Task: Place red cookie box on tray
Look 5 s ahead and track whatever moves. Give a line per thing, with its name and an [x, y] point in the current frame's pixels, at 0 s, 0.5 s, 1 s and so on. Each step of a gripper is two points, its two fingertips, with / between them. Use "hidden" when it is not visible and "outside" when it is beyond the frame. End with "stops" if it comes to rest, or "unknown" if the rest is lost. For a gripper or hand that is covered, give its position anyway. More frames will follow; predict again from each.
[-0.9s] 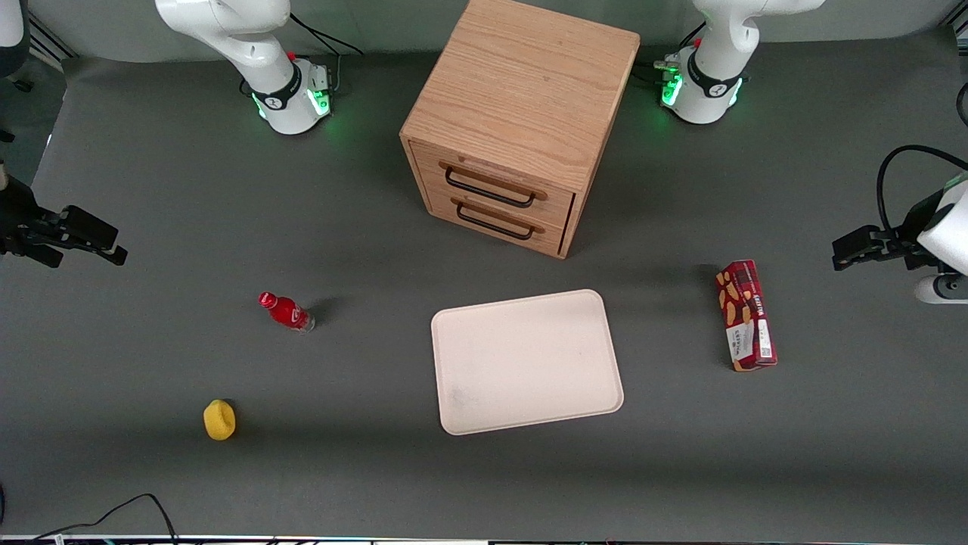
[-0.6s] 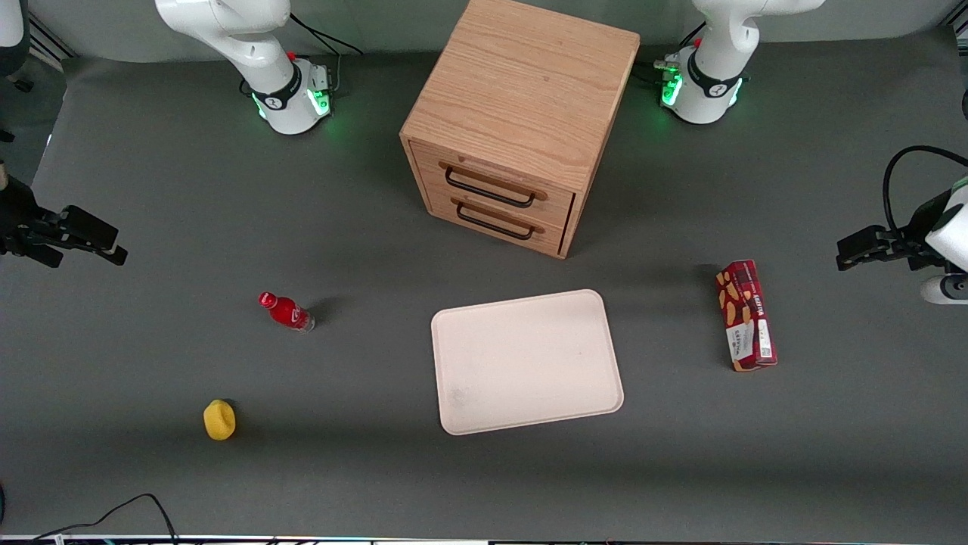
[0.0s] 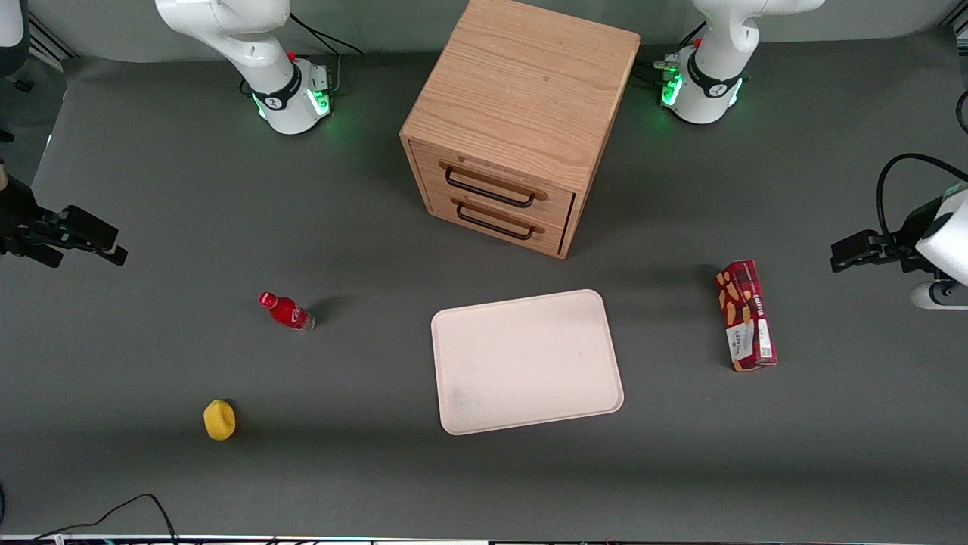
red cookie box: [746, 315] [746, 315] [746, 315] [746, 315] [746, 315] [746, 315] [733, 319] [669, 325] [600, 332] [587, 337] [587, 338]
gripper: [836, 266]/[900, 266] [834, 267]/[898, 267] [831, 269]/[894, 269] [802, 298]/[858, 297] [748, 314]/[791, 311] [742, 314]/[764, 312] [746, 316]/[750, 316] [671, 326]/[675, 325] [596, 334]/[598, 333] [583, 339]/[594, 337] [586, 348]/[628, 338]

